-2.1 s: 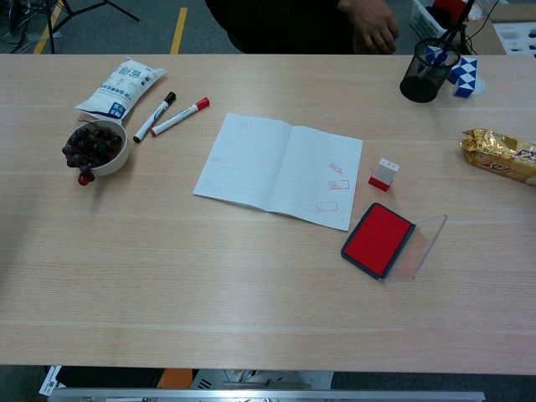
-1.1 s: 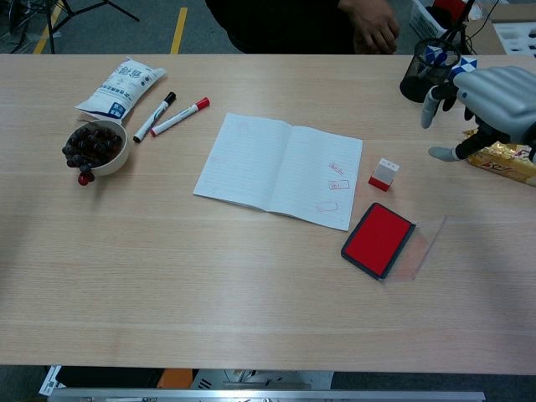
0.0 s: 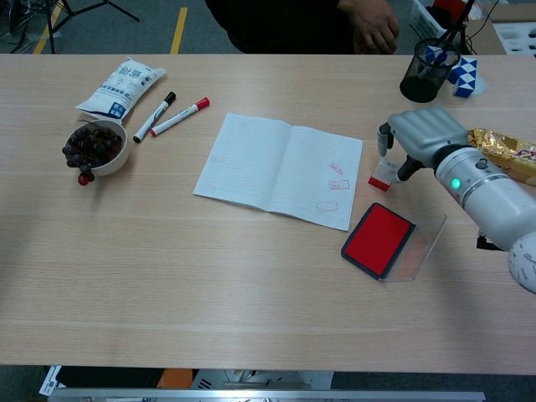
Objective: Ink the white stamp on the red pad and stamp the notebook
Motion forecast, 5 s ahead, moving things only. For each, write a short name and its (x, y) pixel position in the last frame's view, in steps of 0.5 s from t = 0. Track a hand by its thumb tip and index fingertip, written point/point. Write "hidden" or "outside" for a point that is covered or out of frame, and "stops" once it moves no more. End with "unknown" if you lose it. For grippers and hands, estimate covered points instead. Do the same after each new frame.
white stamp with red base: (384, 174) (385, 174) (386, 173) (385, 171) (381, 173) (376, 193) (385, 211) (389, 215) (389, 217) (390, 219) (383, 198)
robot hand: (391, 175)/(383, 153) (391, 174)/(385, 155) (393, 174)/(389, 159) (388, 173)/(386, 160) (384, 175)/(383, 162) (382, 196)/(376, 181) (391, 214)/(385, 199) (395, 217)/(388, 204) (394, 220)/(387, 207) (395, 222)/(389, 209) (389, 202)/(384, 187)

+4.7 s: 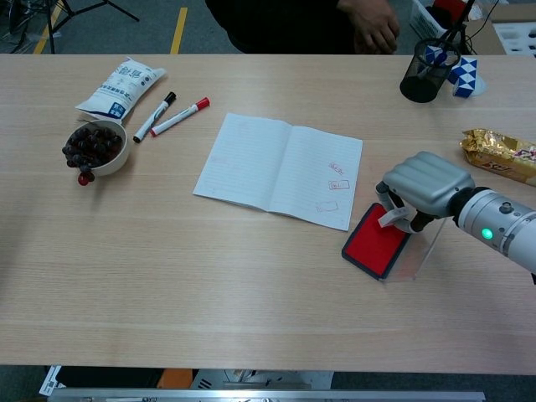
white stamp with red base: (391, 219) (378, 183) (337, 171) (318, 169) (313, 172) (308, 175) (306, 176) (310, 160) (311, 157) (308, 162) (308, 163)
robot hand: (396, 223)/(390, 209) (384, 188)/(380, 173) (343, 174)/(337, 159) (322, 172)/(316, 157) (316, 174)/(311, 159) (311, 176)/(306, 162) (309, 179)/(304, 164) (313, 164)/(308, 148) (314, 161)/(309, 145) (312, 166)/(307, 150) (311, 167)/(307, 152)

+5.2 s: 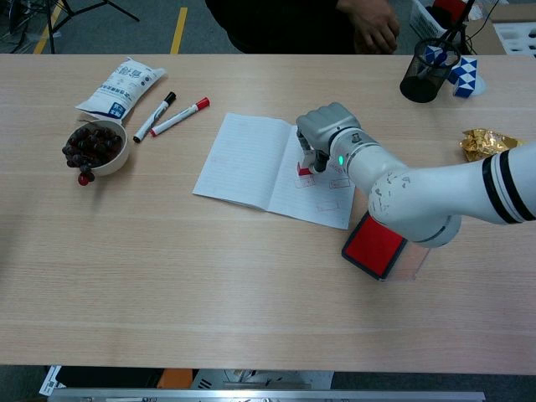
white stamp with red base: (308, 163) (310, 162) (321, 133) (366, 131) (386, 154) (392, 170) stops
robot hand: (311, 167)/(307, 152) (312, 167)/(309, 152) (324, 138)/(320, 120) (369, 137)/(365, 117) (389, 160)/(384, 142) (396, 175)/(391, 158) (397, 176)/(392, 160) (397, 174)/(392, 158) (397, 171)/(390, 156) (398, 167)/(389, 151) (431, 138)/(417, 115)
human hand on the left: (391, 23)/(398, 37) (391, 23)/(398, 37) (391, 23)/(398, 37) (391, 23)/(398, 37) (391, 22)/(398, 37) (391, 20)/(398, 37) (390, 14)/(393, 36) (390, 20)/(392, 39) (379, 30)/(377, 47) (375, 34)/(372, 51) (375, 35)/(372, 52)

